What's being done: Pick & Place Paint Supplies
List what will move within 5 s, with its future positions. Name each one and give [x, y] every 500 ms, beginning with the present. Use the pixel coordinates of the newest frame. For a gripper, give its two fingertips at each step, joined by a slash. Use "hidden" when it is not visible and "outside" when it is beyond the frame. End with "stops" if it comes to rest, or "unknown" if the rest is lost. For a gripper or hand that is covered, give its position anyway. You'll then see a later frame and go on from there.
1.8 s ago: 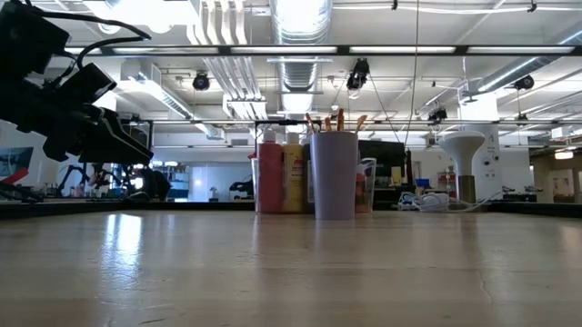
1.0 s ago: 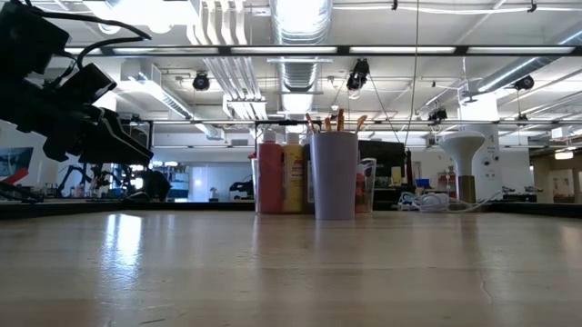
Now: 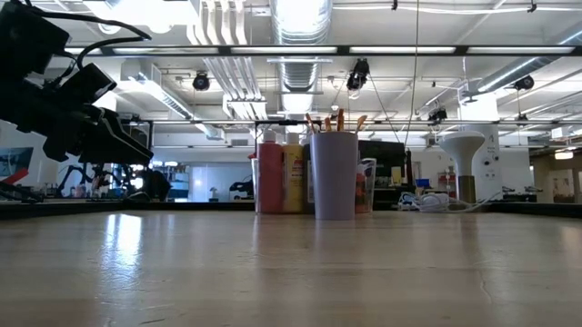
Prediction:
small red paint bottle with white cap: hidden hidden hidden [497, 123] [403, 114] [370, 125] [361, 144] [358, 163] [354, 180] hidden hidden
robot's right gripper: outside outside outside [525, 91]/[527, 97] [404, 83]/[406, 88] [373, 103]/[375, 106] [364, 123]/[366, 125] [362, 142]/[363, 144] [355, 165]/[357, 167] [346, 171]/[348, 172] [343, 170]/[346, 172]

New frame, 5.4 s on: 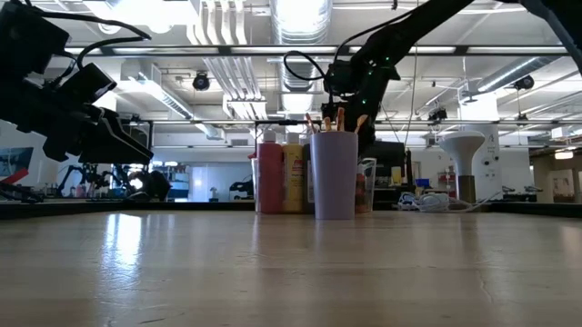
robot's right gripper: [340, 167]/[343, 168] [347, 158]/[348, 160] [378, 102]/[378, 107] outside outside outside outside outside outside outside outside

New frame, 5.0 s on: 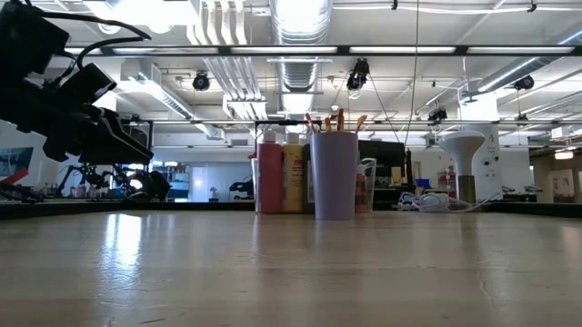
small black paint bottle: hidden hidden hidden [446, 106] [411, 104] [382, 109] [372, 122] [362, 135] [359, 156] [358, 175] [358, 177]
robot's right gripper: outside outside outside [517, 86]/[509, 92] [414, 75]/[414, 79] [383, 99]/[385, 101] [363, 111]/[365, 112] [364, 118]/[366, 120] [360, 139]/[362, 141] [357, 161]/[359, 162] [354, 161]/[356, 162]

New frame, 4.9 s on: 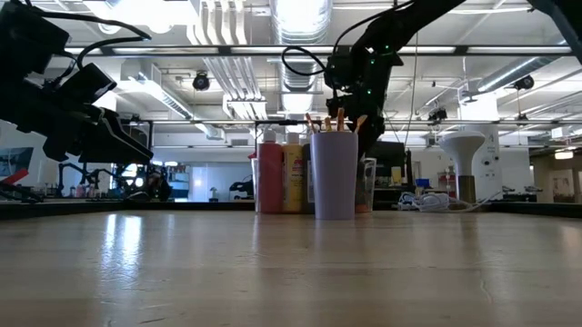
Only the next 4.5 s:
robot's right gripper: [354, 161]/[356, 162] [353, 161]/[355, 163] [353, 162]/[356, 164] [352, 162]/[356, 164] [358, 143]/[361, 146] [365, 34]/[362, 44] outside outside outside outside

